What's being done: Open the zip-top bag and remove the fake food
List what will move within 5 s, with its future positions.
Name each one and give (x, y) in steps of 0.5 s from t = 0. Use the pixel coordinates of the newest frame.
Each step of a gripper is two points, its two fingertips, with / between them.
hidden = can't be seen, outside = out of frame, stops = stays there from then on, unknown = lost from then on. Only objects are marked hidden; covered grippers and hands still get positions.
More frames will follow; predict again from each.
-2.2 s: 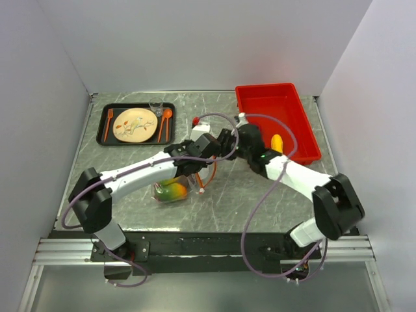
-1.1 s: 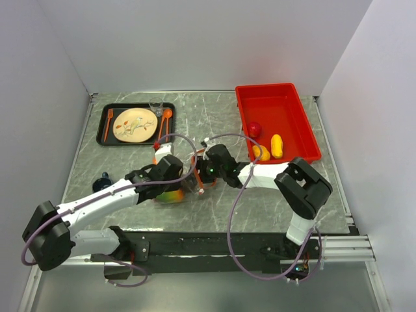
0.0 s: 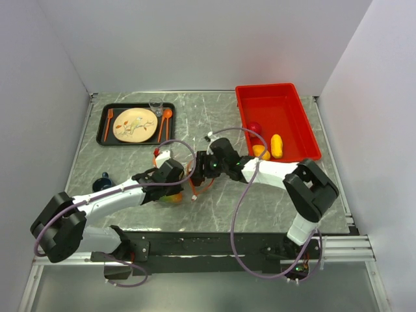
dark purple plum: (196, 177) (204, 165) (230, 155) (257, 138) (269, 134) (272, 133) stops
green-orange mango: (168, 195) (168, 195) (175, 191) (176, 190) (176, 190) (176, 190) (176, 190) (176, 190) (178, 190) stops
round orange fruit: (161, 161) (161, 161) hidden hidden (172, 158) (172, 158) (171, 158) (171, 159) (170, 160) (169, 162) (167, 162)
robot's left gripper: (179, 187)/(179, 187) (180, 185)/(180, 185) (183, 176)/(183, 176) (183, 172)/(183, 172) (173, 168)/(179, 166) (165, 170)/(170, 168) (171, 171)/(173, 170) (173, 173)/(175, 172) (175, 176)/(177, 175) (177, 175)/(178, 174) (173, 176)/(173, 176)
robot's right gripper: (191, 175)/(200, 174) (200, 161)/(209, 162) (228, 150)/(237, 153) (256, 134)/(265, 139) (267, 121)/(279, 131) (241, 147)/(245, 150) (209, 169)/(212, 170) (191, 168)/(200, 173) (184, 169)/(195, 174) (180, 164)/(193, 168) (183, 164)/(192, 166)

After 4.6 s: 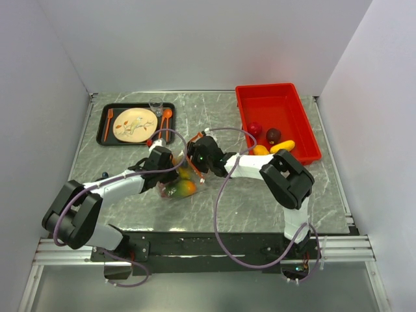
yellow-green papaya: (184, 170) (187, 169) (195, 161) (208, 155) (249, 134) (276, 108) (270, 111) stops
robot's left gripper: (177, 175)/(178, 174) (170, 177)/(170, 177) (168, 177)/(168, 177) (167, 177)/(167, 177) (168, 173)/(169, 172) (163, 167)/(174, 162) (150, 165)/(161, 157) (151, 163)/(154, 161) (153, 165)/(158, 162) (164, 192)/(165, 191) (164, 195)/(164, 194)
robot's right gripper: (180, 164)/(192, 168) (185, 164)/(195, 166) (193, 157)/(203, 159) (202, 153)/(213, 155) (248, 130)/(257, 136) (275, 101)/(284, 110) (261, 111)/(271, 118) (210, 147)/(213, 147) (197, 165)/(199, 165) (193, 181)/(197, 181) (187, 188)/(196, 186)

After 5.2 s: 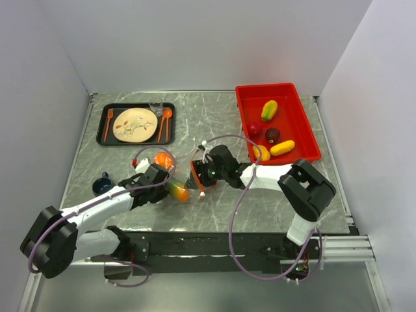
green-orange mango: (177, 190) (178, 186) (179, 181) (181, 179) (191, 172) (207, 176) (237, 158) (274, 125) (284, 122) stops
robot's left gripper: (165, 194)/(165, 193) (166, 192)/(167, 191) (168, 191)/(168, 190) (165, 191)/(165, 191) (158, 190)/(158, 190) (159, 189)/(159, 189) (161, 181)/(162, 180) (162, 176)/(163, 175) (161, 174)/(166, 171) (150, 166)/(157, 160) (150, 151)/(152, 149)
robot's right gripper: (184, 187)/(194, 185) (175, 185)/(186, 182) (173, 184)/(186, 180) (175, 181)/(187, 179) (185, 173)/(197, 171) (197, 178)/(209, 176) (230, 166)/(242, 167) (280, 111)/(290, 119) (280, 115)/(293, 125) (249, 126)/(256, 130) (204, 163)/(207, 164)

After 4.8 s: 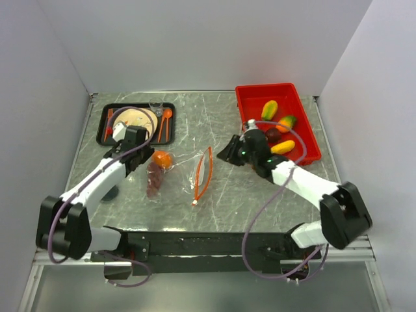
clear zip-top bag with orange zipper: (179, 177) (180, 176) (185, 174) (185, 171) (186, 169) (185, 166) (185, 165) stops
round orange fruit: (162, 159) (166, 162) (177, 168) (177, 168) (178, 168) (179, 162) (179, 159) (183, 157) (186, 155) stops
bunch of red grapes: (154, 180) (156, 180) (163, 183) (164, 186) (166, 185) (165, 181) (165, 180) (165, 177) (166, 175) stops
robot's left gripper: (147, 154)/(150, 150) (153, 156)/(155, 154) (168, 163)/(169, 162) (161, 161)/(163, 159) (166, 167)/(168, 165) (165, 165)/(167, 164) (166, 157)/(168, 156) (170, 152)/(172, 151) (175, 151)/(177, 149) (175, 148)/(177, 146) (179, 146)/(181, 145)
robot's right gripper: (217, 155)/(221, 157) (193, 168)/(197, 169) (186, 168)/(194, 171) (185, 169)/(193, 172) (182, 168)/(190, 171) (177, 163)/(188, 167) (178, 161)/(189, 165) (179, 161)/(191, 166) (182, 157)/(194, 163) (190, 154)/(202, 162) (189, 153)/(201, 160)

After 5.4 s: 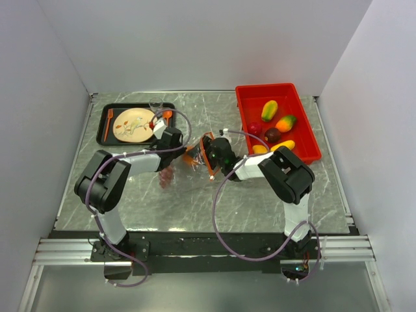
clear zip-top bag with orange zipper: (187, 162) (187, 162) (187, 166) (187, 166) (188, 168) (187, 168) (187, 169) stops
round orange fruit: (190, 155) (190, 155) (194, 166) (194, 166) (196, 167) (198, 166) (217, 153) (241, 137) (261, 119) (260, 112) (252, 116)
robot's left gripper: (182, 148)/(183, 147) (182, 148)/(183, 148) (183, 158)/(184, 158) (184, 159)/(184, 159) (184, 162)/(185, 162) (183, 162)/(184, 162) (181, 162)/(181, 161) (180, 162)/(181, 162) (181, 164)/(182, 163) (183, 162)/(184, 162) (178, 156)/(184, 153)
robot's right gripper: (188, 153)/(199, 160) (187, 154)/(199, 160) (191, 163)/(202, 168) (190, 165)/(201, 169) (194, 166)/(205, 169) (198, 163)/(206, 165) (207, 162)/(215, 164) (231, 147)/(239, 150) (266, 112)/(272, 119) (261, 105)/(270, 114) (260, 112)/(268, 119)

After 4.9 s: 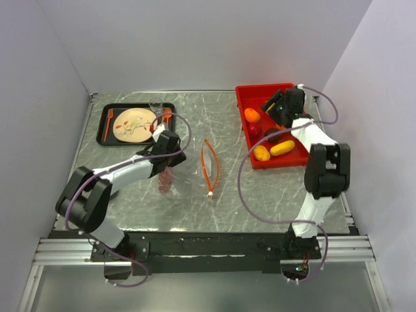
bunch of red grapes: (165, 177) (165, 176) (165, 175) (165, 175) (165, 175) (165, 175) (166, 175) (171, 171) (177, 172) (174, 172) (172, 171)
robot's left gripper: (180, 158)/(185, 156) (163, 160)/(173, 153) (150, 173)/(158, 167) (153, 175)/(157, 171) (154, 172)/(157, 170) (155, 173)/(158, 171) (157, 173)/(157, 173) (163, 162)/(163, 162) (168, 158)/(168, 158) (164, 161)/(164, 161) (146, 173)/(158, 166)
robot's right gripper: (261, 107)/(270, 116) (215, 155)/(217, 156) (202, 170)/(204, 170) (202, 169)/(204, 170) (206, 165)/(220, 168) (201, 178)/(218, 178) (210, 179)/(211, 179) (207, 173)/(207, 173) (207, 176)/(207, 176) (207, 179)/(207, 179) (196, 176)/(208, 177)

